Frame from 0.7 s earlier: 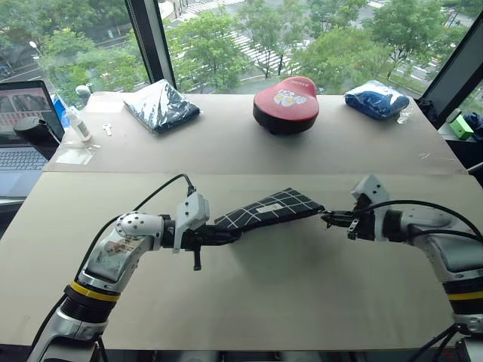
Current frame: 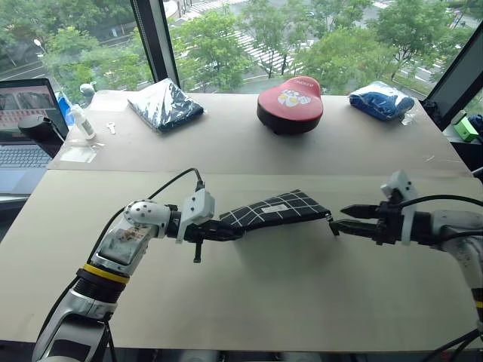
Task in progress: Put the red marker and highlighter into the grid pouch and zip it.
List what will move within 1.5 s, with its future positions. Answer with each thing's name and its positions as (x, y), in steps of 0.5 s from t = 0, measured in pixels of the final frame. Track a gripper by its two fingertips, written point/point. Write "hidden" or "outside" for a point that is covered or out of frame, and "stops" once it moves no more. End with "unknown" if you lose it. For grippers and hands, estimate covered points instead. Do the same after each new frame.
black grid pouch: (275, 211) (281, 218) (285, 224) (284, 224)
left gripper: (244, 232)/(243, 235) (244, 227)/(243, 230) (238, 218)/(238, 231) (220, 186)/(228, 210)
right gripper: (331, 224)/(340, 210) (349, 233)/(360, 216) (351, 241)/(363, 223) (354, 232)/(367, 215)

